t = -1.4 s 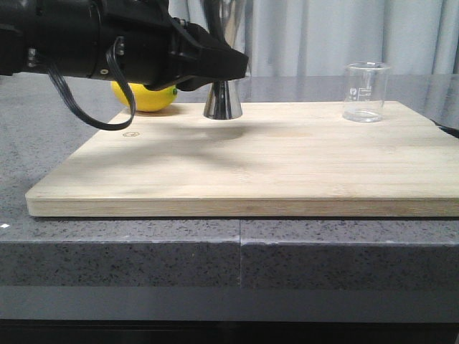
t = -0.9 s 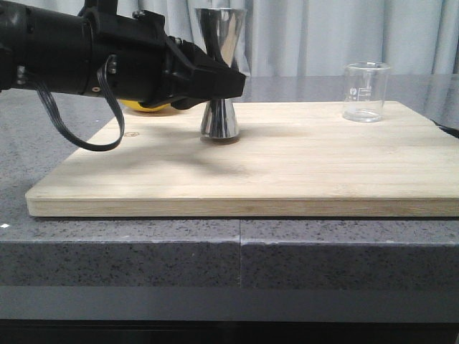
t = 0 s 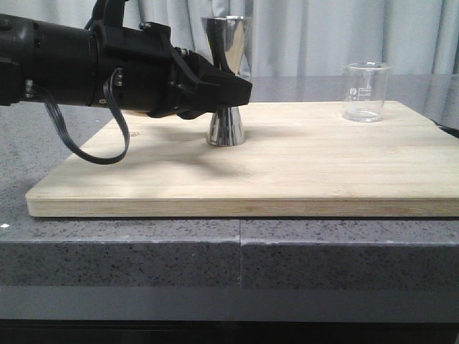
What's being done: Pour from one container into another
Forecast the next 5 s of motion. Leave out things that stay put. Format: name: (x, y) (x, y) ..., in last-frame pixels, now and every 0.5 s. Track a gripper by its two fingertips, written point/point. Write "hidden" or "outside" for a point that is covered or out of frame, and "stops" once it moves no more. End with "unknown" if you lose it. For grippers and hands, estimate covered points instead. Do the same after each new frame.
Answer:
robot's left gripper: (246, 90)/(253, 92) (249, 90)/(257, 92) (244, 90)/(265, 96) (235, 99)/(259, 112) (218, 87)/(241, 103) (177, 52)/(201, 71) outside outside outside outside outside

